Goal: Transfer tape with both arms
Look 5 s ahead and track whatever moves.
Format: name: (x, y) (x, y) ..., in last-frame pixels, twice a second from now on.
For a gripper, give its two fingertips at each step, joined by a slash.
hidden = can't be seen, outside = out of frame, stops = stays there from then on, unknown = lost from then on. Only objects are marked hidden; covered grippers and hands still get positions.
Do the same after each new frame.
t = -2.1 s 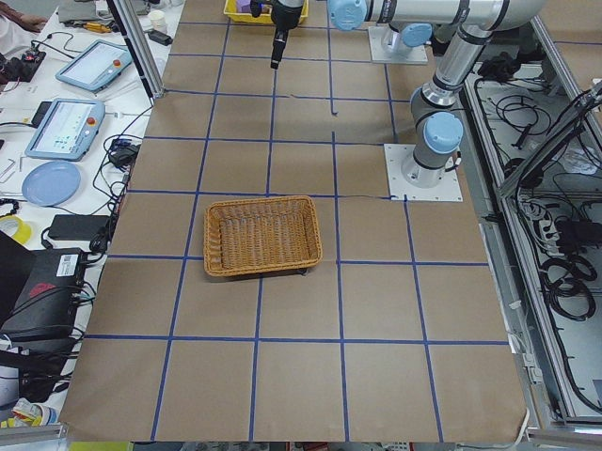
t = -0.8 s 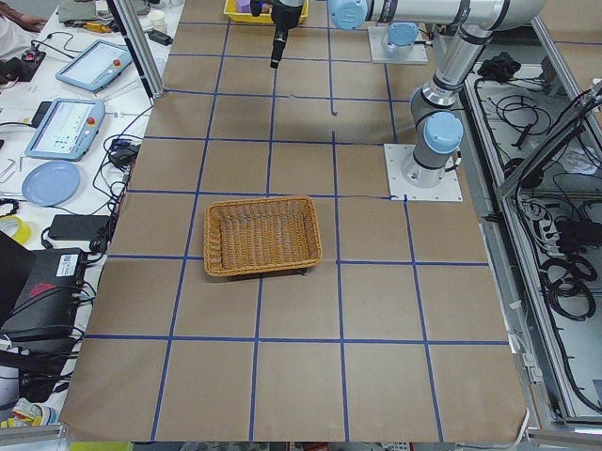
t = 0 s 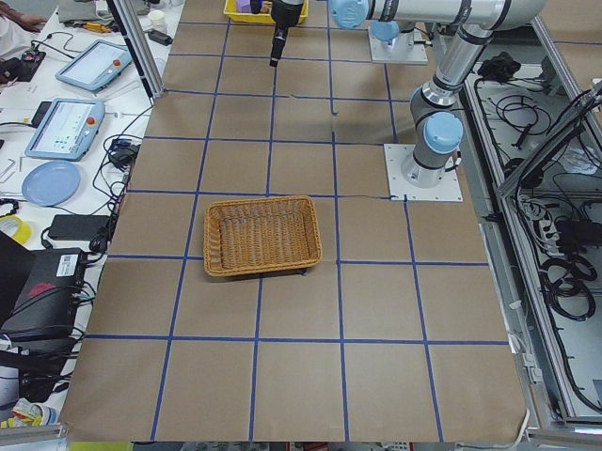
yellow tape roll: hidden hidden hidden hidden hidden hidden (245, 33) (246, 47) (247, 74) (248, 88) (248, 90)
left gripper: outside outside outside outside outside outside (245, 28)/(245, 25) (246, 42)/(246, 39) (246, 69)/(246, 66) (246, 77)/(246, 73) (245, 69)/(245, 64)

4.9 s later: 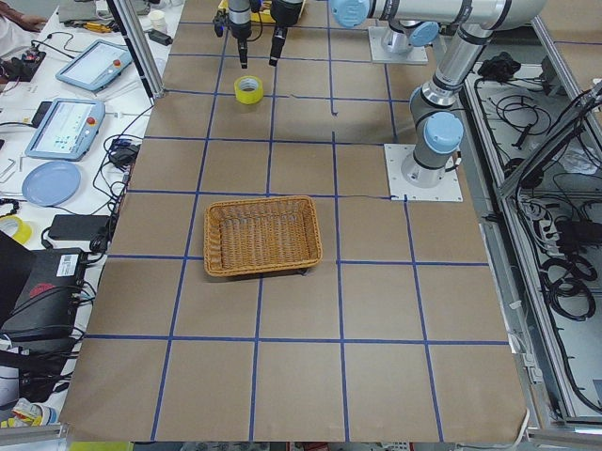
yellow tape roll: (248, 90) (248, 90) (248, 90) (248, 90) (248, 90) (248, 90) (247, 91) (247, 92) (241, 99) (231, 109) (240, 153)
right gripper: (272, 66)/(273, 61) (253, 77)/(253, 72) (240, 87)/(240, 81) (240, 93)/(240, 87) (240, 98)/(241, 92) (240, 102)/(241, 96) (241, 102)/(242, 97) (242, 102)/(242, 97) (236, 109)/(237, 105) (227, 120)/(228, 117) (234, 167)/(235, 162)

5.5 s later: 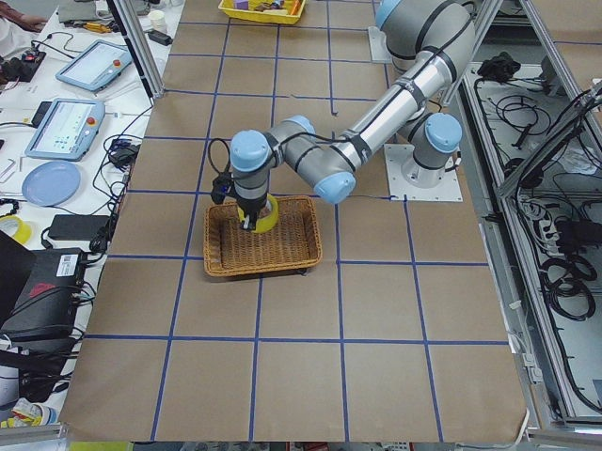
yellow tape roll: (258, 213) (258, 222) (258, 228) (258, 230) stops
right gripper: (249, 230)/(251, 225) (250, 239)/(252, 234) (248, 235)/(250, 231) (243, 203)/(245, 198) (237, 170)/(239, 165) (237, 137)/(239, 131) (260, 100)/(261, 94) (274, 79)/(275, 74) (279, 74)/(280, 69) (284, 70)/(284, 65) (287, 67)/(287, 62)

